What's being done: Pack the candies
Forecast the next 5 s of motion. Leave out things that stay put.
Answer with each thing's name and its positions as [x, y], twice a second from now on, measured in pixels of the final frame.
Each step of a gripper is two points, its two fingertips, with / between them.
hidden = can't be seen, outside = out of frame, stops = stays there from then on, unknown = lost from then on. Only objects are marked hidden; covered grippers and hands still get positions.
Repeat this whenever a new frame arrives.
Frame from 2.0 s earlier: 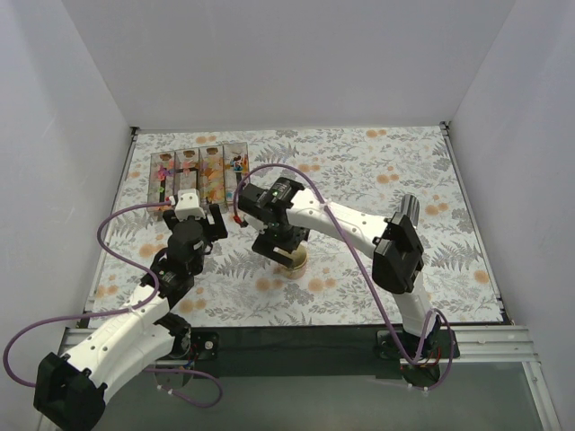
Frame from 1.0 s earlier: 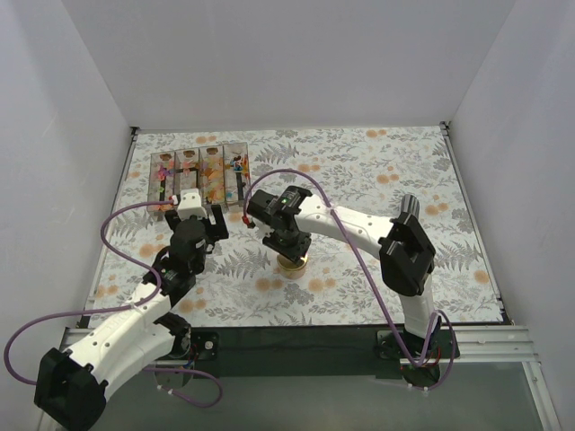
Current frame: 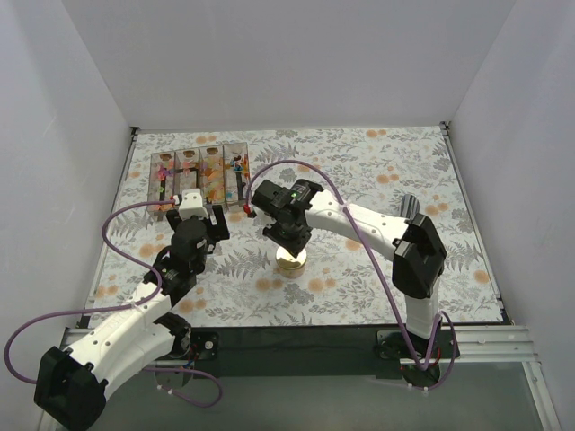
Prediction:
robot's left gripper: [193, 218]/[221, 215] [195, 218]/[223, 216] [196, 218]/[224, 216] [195, 217]/[224, 214] [195, 215]/[223, 213] [216, 220]/[245, 221] [242, 248]/[269, 255] [260, 275]/[285, 290] [272, 265]/[297, 281] [279, 258]/[302, 278] [288, 256]/[310, 277]
robot's right gripper: [294, 256]/[298, 251] [296, 267]/[299, 263] [294, 266]/[297, 263] [289, 260]/[292, 257] [288, 267]/[292, 264] [289, 260]/[297, 253] [318, 248]/[335, 237] [316, 248]/[332, 238] [307, 245]/[322, 238] [306, 245]/[316, 242] [303, 245]/[310, 243]

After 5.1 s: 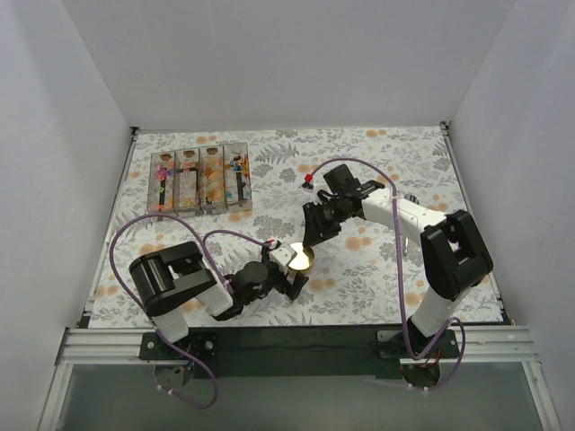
robot's right gripper: [303, 245]/[310, 243] [307, 247]/[309, 246] [313, 251]/[315, 250] [317, 264]/[322, 262] [307, 236]/[315, 232] [308, 246]/[311, 244] [315, 264]/[317, 263] [315, 241]/[324, 238] [303, 242]/[309, 238] [313, 248]/[315, 246] [318, 265]/[322, 263]

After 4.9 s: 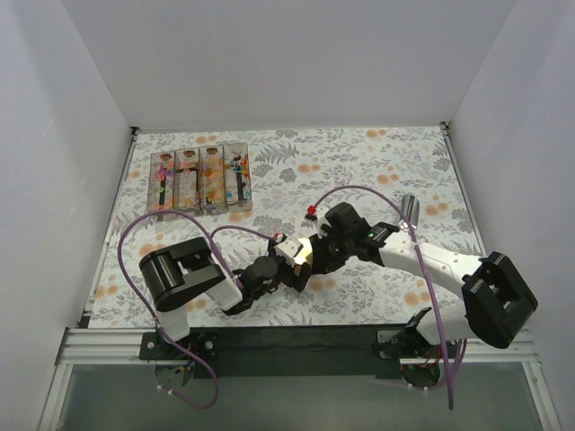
robot's right gripper: [313, 270]/[315, 268] [308, 235]/[314, 232] [305, 240]/[307, 238] [318, 272]/[320, 271] [316, 240]/[322, 238] [303, 237]/[306, 235] [319, 252]/[321, 251] [321, 252]/[326, 250] [306, 239]/[311, 235] [318, 248]/[320, 247] [325, 269]/[329, 267]

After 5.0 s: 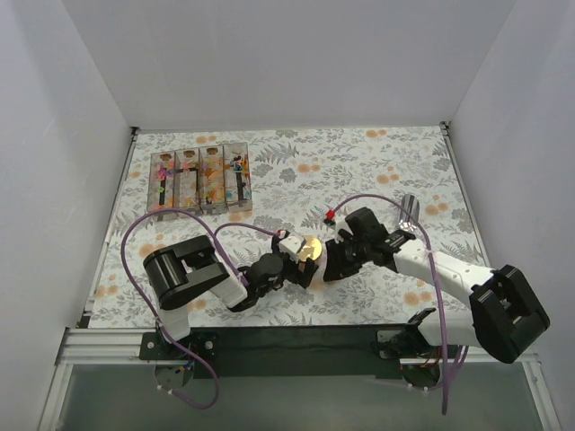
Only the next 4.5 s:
robot's left gripper: [296, 251]/[318, 266] [296, 251]/[318, 266] [296, 251]/[318, 266] [296, 250]/[317, 265] [296, 249]/[318, 265] [295, 249]/[319, 266] [282, 257]/[307, 273] [251, 232]/[285, 231] [156, 228]/[192, 213] [129, 235]/[158, 215]
robot's right gripper: [324, 277]/[326, 276] [307, 229]/[312, 226] [311, 241]/[314, 239] [315, 275]/[317, 273] [320, 256]/[323, 254] [305, 252]/[308, 251] [303, 252]/[308, 249] [346, 206]/[374, 201] [423, 214]/[463, 218] [437, 213]/[479, 218]

